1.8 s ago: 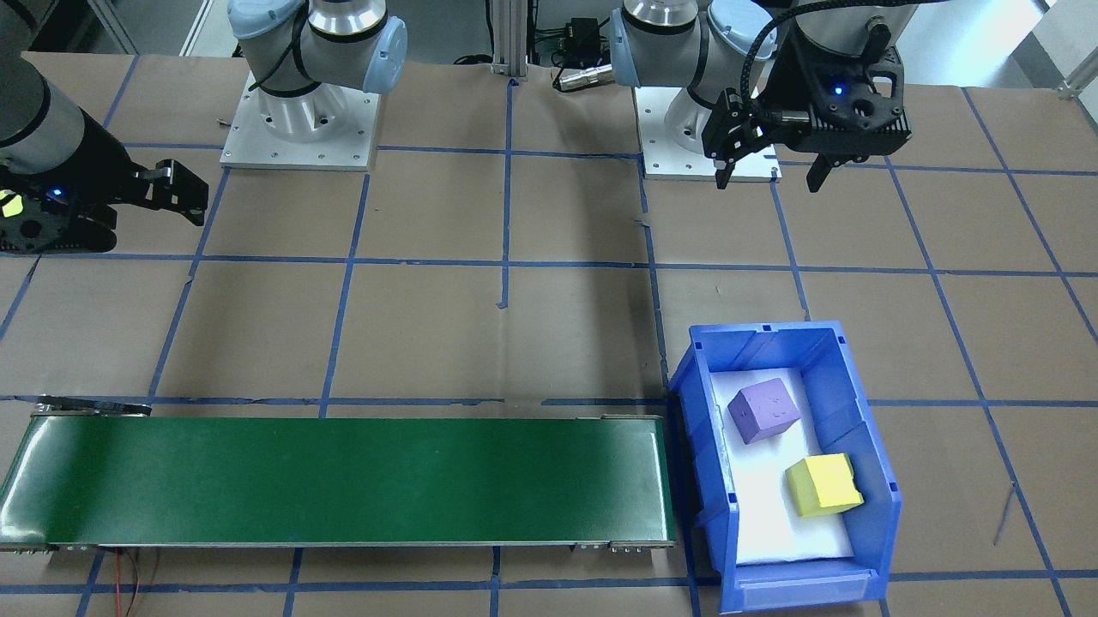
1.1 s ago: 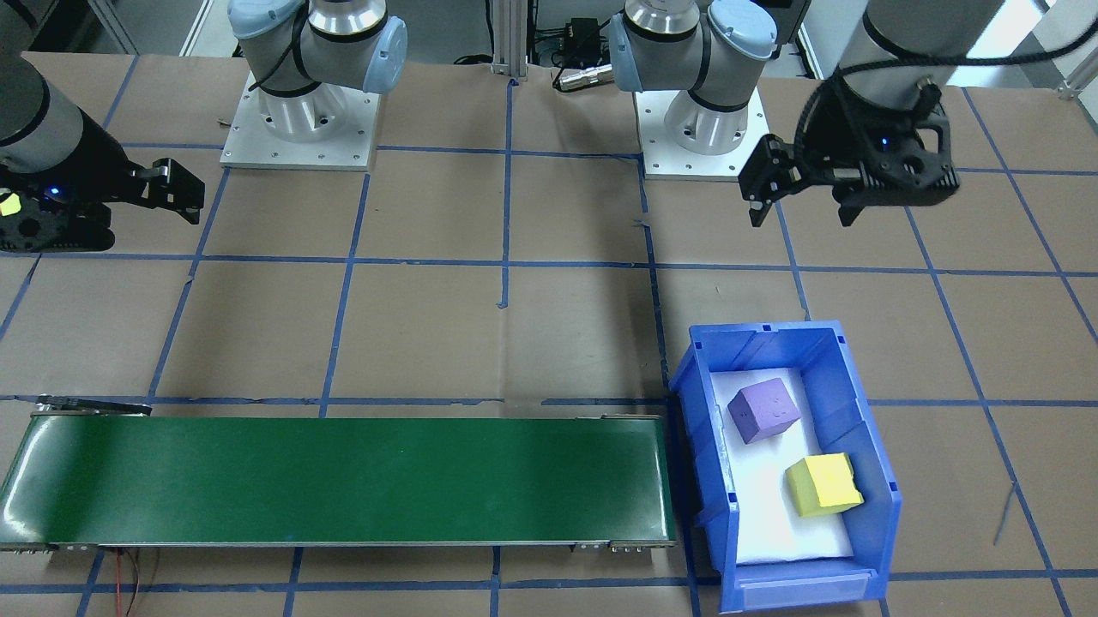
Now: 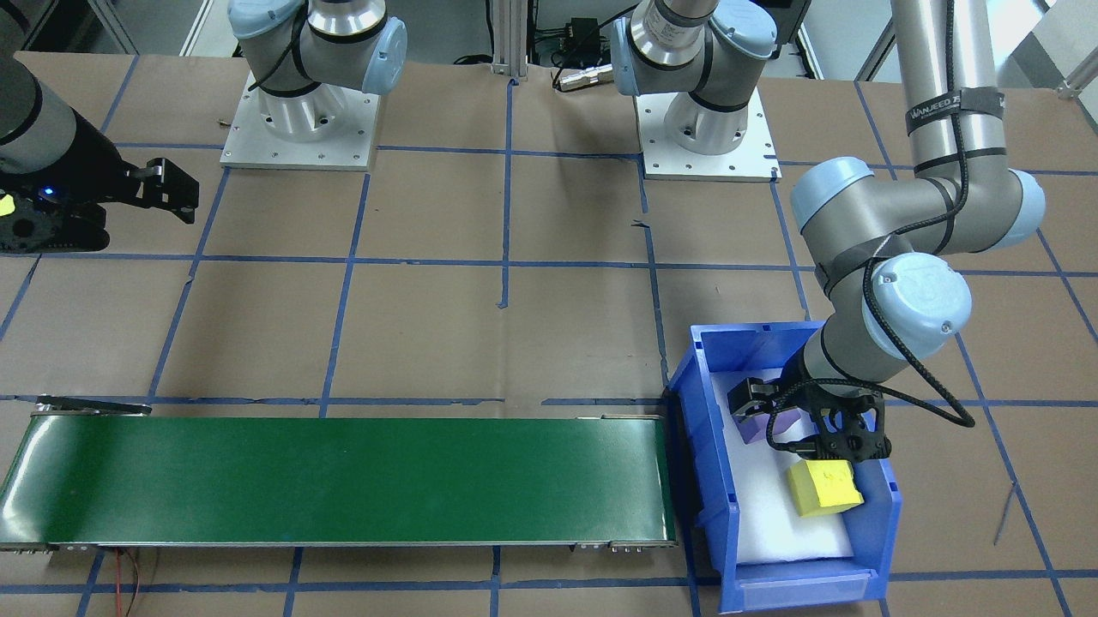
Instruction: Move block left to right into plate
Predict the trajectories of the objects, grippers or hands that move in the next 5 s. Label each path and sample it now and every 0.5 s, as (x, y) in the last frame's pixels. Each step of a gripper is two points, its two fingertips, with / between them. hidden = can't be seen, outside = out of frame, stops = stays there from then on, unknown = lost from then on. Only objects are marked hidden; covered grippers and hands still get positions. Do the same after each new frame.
purple block: (763, 410) (777, 418) (791, 426) (743, 433) (663, 444) (617, 461) (591, 464) (570, 464) (547, 464) (519, 464) (491, 464)
right gripper: (745, 427)/(799, 432) (758, 424)/(816, 433) (771, 421)/(833, 435) (721, 420)/(783, 434) (640, 429)/(698, 442) (592, 450)/(646, 465) (615, 457)/(675, 470) (657, 460)/(726, 470) (697, 470)/(771, 474) (732, 494)/(803, 487) (766, 518)/(834, 500)

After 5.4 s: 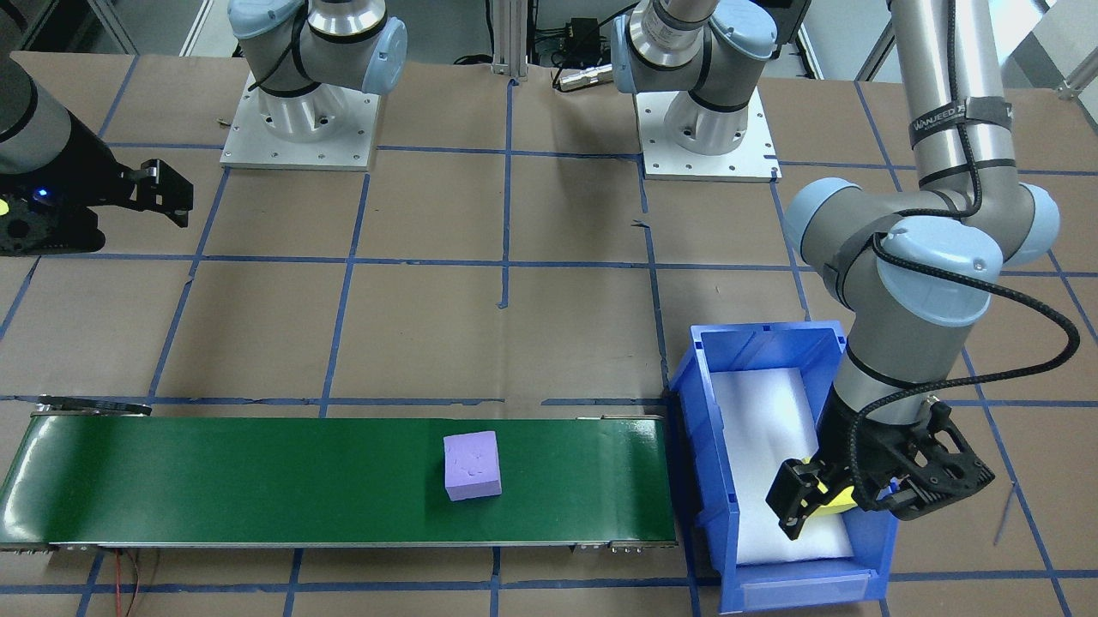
purple block: (472, 464) (444, 464) (416, 464) (388, 465) (358, 465) (328, 466) (299, 469) (270, 476) (242, 482) hidden hidden
yellow block: (823, 485) (823, 485) (823, 485) (824, 485) (826, 484) (828, 484) (802, 473) (749, 452) (697, 432) (656, 447) (615, 461)
left gripper: (185, 225)/(178, 212) (192, 256)/(184, 244) (198, 288)/(190, 275) (218, 326)/(210, 313) (252, 369)/(243, 357) (286, 412)/(275, 402) (295, 441)/(285, 430) (282, 455)/(271, 444) (269, 468)/(257, 458) outside outside
right gripper: (791, 535)/(856, 509) (810, 530)/(845, 494) (828, 525)/(834, 480) (838, 522)/(829, 472) (839, 519)/(829, 470) (840, 517)/(830, 469) (812, 501)/(803, 456) (756, 472)/(751, 432) (701, 444)/(699, 410) (673, 454)/(675, 418) (646, 464)/(650, 427)

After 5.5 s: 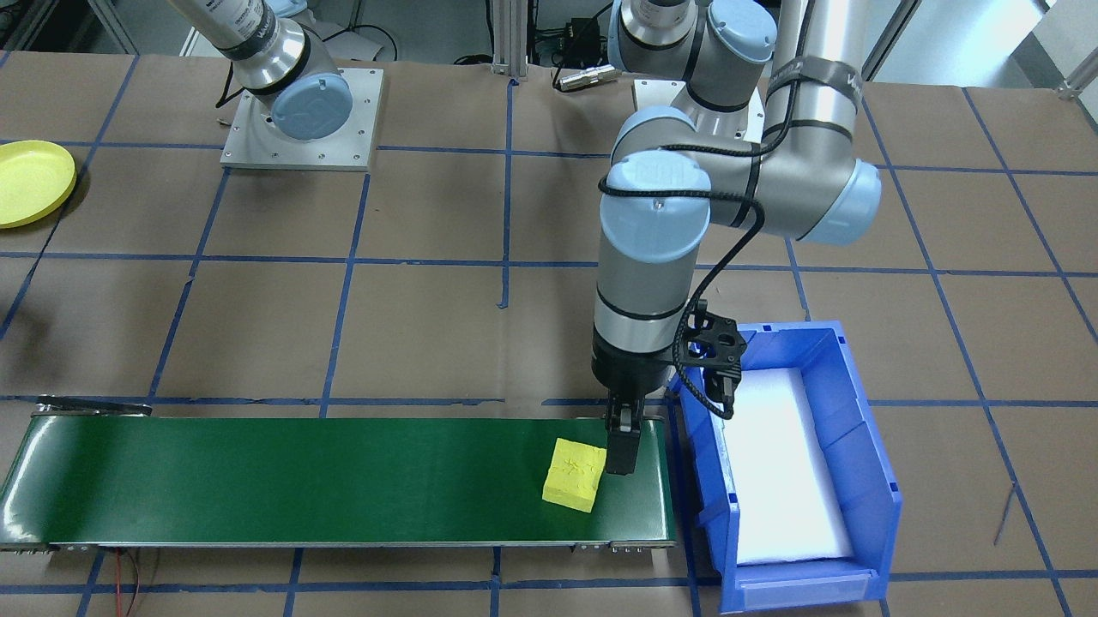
yellow block: (575, 475) (547, 475) (518, 475) (490, 475) (461, 475) (435, 475) (404, 476) (374, 478) (344, 481) (280, 477) (240, 475)
left gripper: outside outside (22, 346)/(15, 334) (140, 387)/(132, 375) (286, 438)/(278, 426) (337, 449)/(328, 437) (360, 459)/(350, 447) (371, 469)/(360, 457) (370, 478)/(358, 466) (310, 477)/(298, 465) (273, 476)/(261, 464)
right gripper: (619, 473)/(626, 435) (691, 400)/(704, 362) (763, 326)/(782, 289) (762, 286)/(813, 263) (743, 254)/(832, 248) (734, 252)/(826, 252) (727, 243)/(819, 245) (714, 227)/(806, 231) (695, 204)/(786, 212) (703, 207)/(795, 212) (709, 208)/(802, 212)

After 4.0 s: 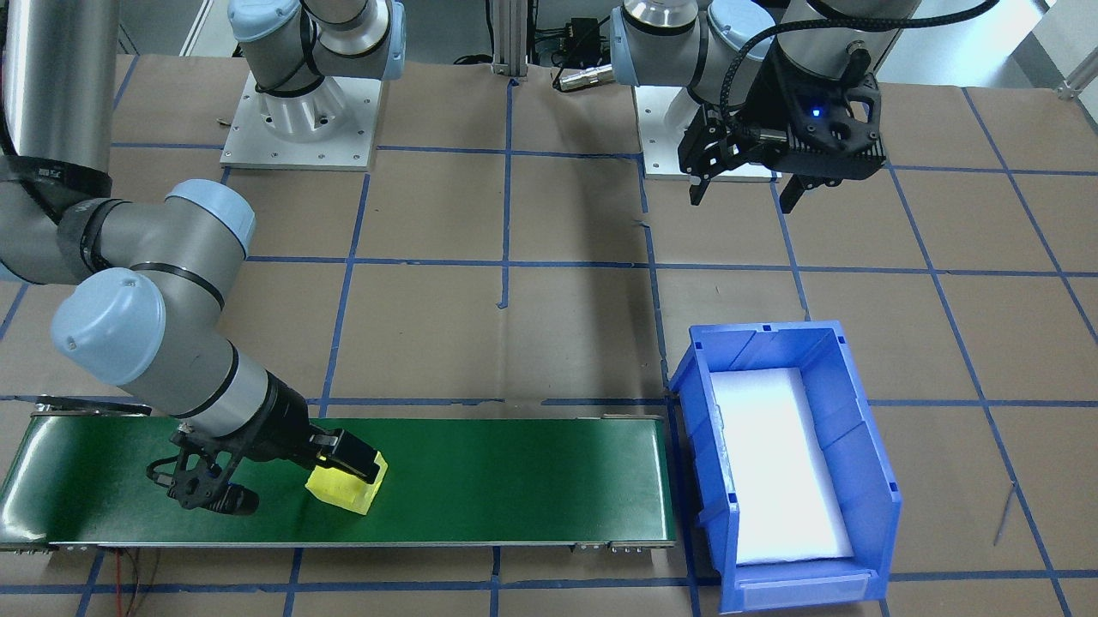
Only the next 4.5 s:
yellow block: (347, 482) (282, 477) (240, 475) hidden hidden hidden hidden (5, 190) stops
left gripper: (372, 478)/(360, 466) (312, 477)/(300, 465) (273, 476)/(261, 464) outside outside outside outside (22, 267)/(14, 255) (130, 273)/(121, 260) (273, 279)/(264, 266)
right gripper: (695, 204)/(786, 212) (703, 207)/(795, 212) (709, 208)/(802, 212) (711, 206)/(803, 209) stops

